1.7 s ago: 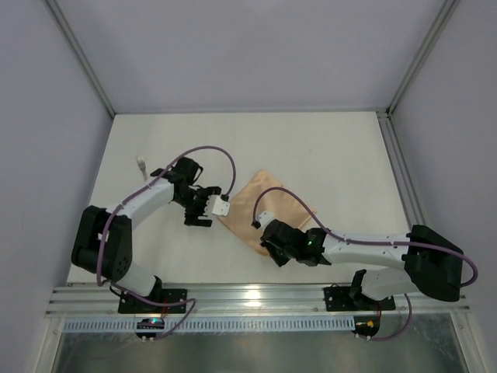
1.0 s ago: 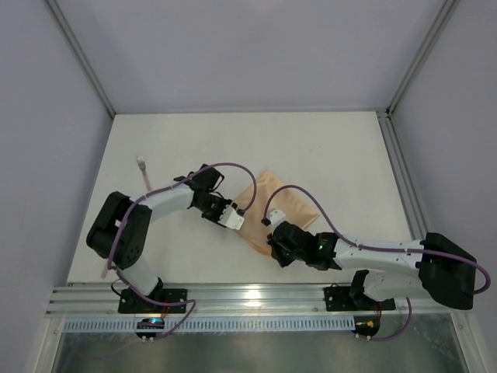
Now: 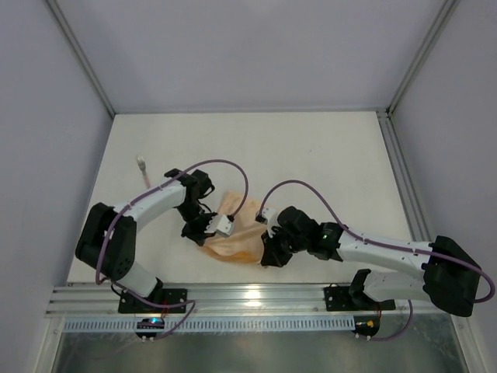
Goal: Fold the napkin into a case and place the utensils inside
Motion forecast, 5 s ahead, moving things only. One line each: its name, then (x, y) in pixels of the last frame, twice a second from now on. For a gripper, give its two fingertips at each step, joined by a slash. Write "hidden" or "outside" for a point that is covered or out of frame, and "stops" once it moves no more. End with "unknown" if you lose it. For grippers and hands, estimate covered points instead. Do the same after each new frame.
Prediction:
peach cloth napkin: (240, 230) (241, 229) (240, 224) (240, 222) (241, 222) (243, 220) (244, 223) (237, 233) (230, 230) (227, 226) (226, 226)
robot's left gripper: (202, 246)/(202, 246) (211, 233)/(201, 257) (236, 237)/(236, 264) (241, 237)/(247, 262) (234, 241)/(236, 250) (220, 237)/(221, 244) (207, 243)/(207, 243) (200, 263)/(200, 263) (197, 247)/(197, 247) (196, 242)/(196, 242) (194, 242)/(194, 242)
robot's right gripper: (262, 262)/(262, 262) (262, 257)/(262, 257) (261, 247)/(261, 247) (262, 245)/(262, 245) (266, 246)/(266, 246) (270, 247)/(270, 247) (271, 249)/(271, 249) (270, 256)/(270, 256) (263, 244)/(263, 244) (257, 238)/(265, 236) (257, 241)/(263, 237)

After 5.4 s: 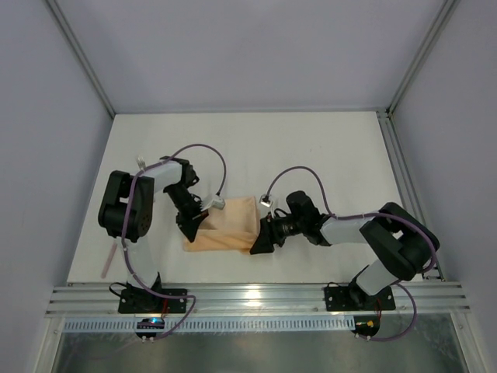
robot's left gripper: (193, 241)/(193, 241) (191, 242)/(191, 242) (188, 240)/(188, 247) (189, 247)/(189, 247) (191, 235)/(194, 241) (191, 217)/(196, 225) (187, 232)/(191, 240) (189, 239)/(191, 245) (191, 233)/(191, 233) stops
robot's right gripper: (250, 251)/(256, 245) (252, 248)/(253, 248) (250, 246)/(250, 246) (255, 257)/(255, 257) (256, 248)/(256, 248) (257, 250)/(257, 250) (256, 248)/(256, 248) (256, 248)/(256, 248) (258, 248)/(258, 248) (254, 245)/(261, 245) (260, 234)/(268, 231)

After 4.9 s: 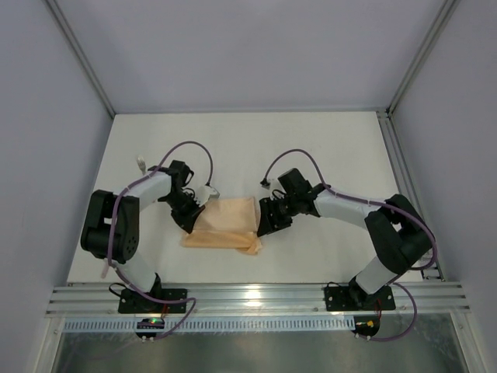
peach cloth napkin: (222, 225) (221, 223) (220, 221) (219, 219) (216, 217) stops
robot's left gripper: (191, 232)/(191, 232) (191, 232)/(191, 232) (191, 231)/(191, 231) (188, 227)/(189, 228) (214, 192)/(219, 201) (239, 219)/(243, 226) (241, 222)/(243, 225) (242, 224)/(242, 224) stops
robot's right gripper: (258, 235)/(266, 232) (257, 241)/(263, 239) (255, 242)/(255, 242) (249, 232)/(249, 232) (247, 230)/(247, 230) (246, 226)/(247, 226) (246, 225)/(246, 225) (248, 224)/(250, 224) (247, 227)/(253, 227) (245, 230)/(251, 229) (248, 233)/(254, 232)

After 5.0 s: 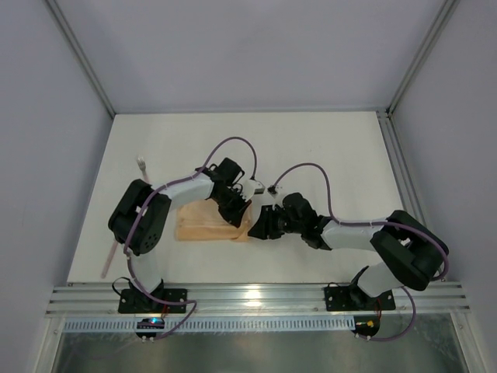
peach cloth napkin: (214, 218) (214, 218) (214, 218) (211, 220) (207, 224) (206, 225) (206, 225) (205, 224) stops
robot's left gripper: (239, 226)/(239, 226) (240, 225)/(240, 225) (240, 224)/(240, 225) (235, 222)/(235, 222) (236, 226)/(236, 226) (235, 226)/(235, 226) (236, 226)/(236, 226) (235, 224)/(235, 224) (235, 223)/(235, 223) (234, 218)/(236, 222) (237, 208)/(242, 215)
robot's right gripper: (249, 233)/(254, 232) (247, 235)/(253, 233) (246, 238)/(249, 238) (247, 233)/(247, 233) (251, 229)/(251, 229) (246, 227)/(249, 227) (249, 221)/(256, 220) (245, 222)/(252, 221) (246, 222)/(247, 222) stops

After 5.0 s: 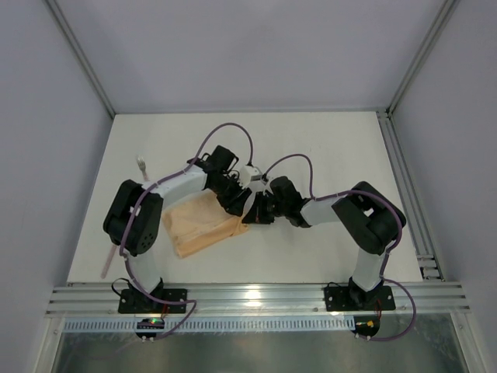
robot's left gripper: (237, 208)/(242, 215) (240, 214)/(240, 215) (240, 213)/(240, 213) (240, 213)/(240, 213) (240, 213)/(240, 213) (238, 210)/(240, 213) (182, 191)/(191, 196) (188, 193)/(198, 200) (215, 187)/(224, 195) (222, 190)/(227, 195) (234, 207)/(240, 217)
robot's right gripper: (243, 221)/(243, 221) (242, 221)/(243, 221) (244, 218)/(251, 218) (244, 215)/(252, 216) (244, 217)/(247, 217) (245, 219)/(245, 219) (243, 223)/(243, 223) stops

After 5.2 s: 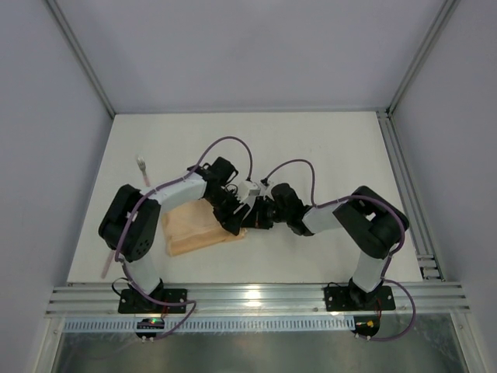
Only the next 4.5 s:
robot's right gripper: (241, 225)/(241, 225) (240, 225)/(240, 225) (240, 226)/(240, 226) (241, 226)/(241, 226) (241, 226)/(241, 226) (241, 227)/(241, 227) (243, 221)/(248, 223) (247, 201)/(251, 202) (233, 206)/(238, 207) (233, 207)/(233, 207)

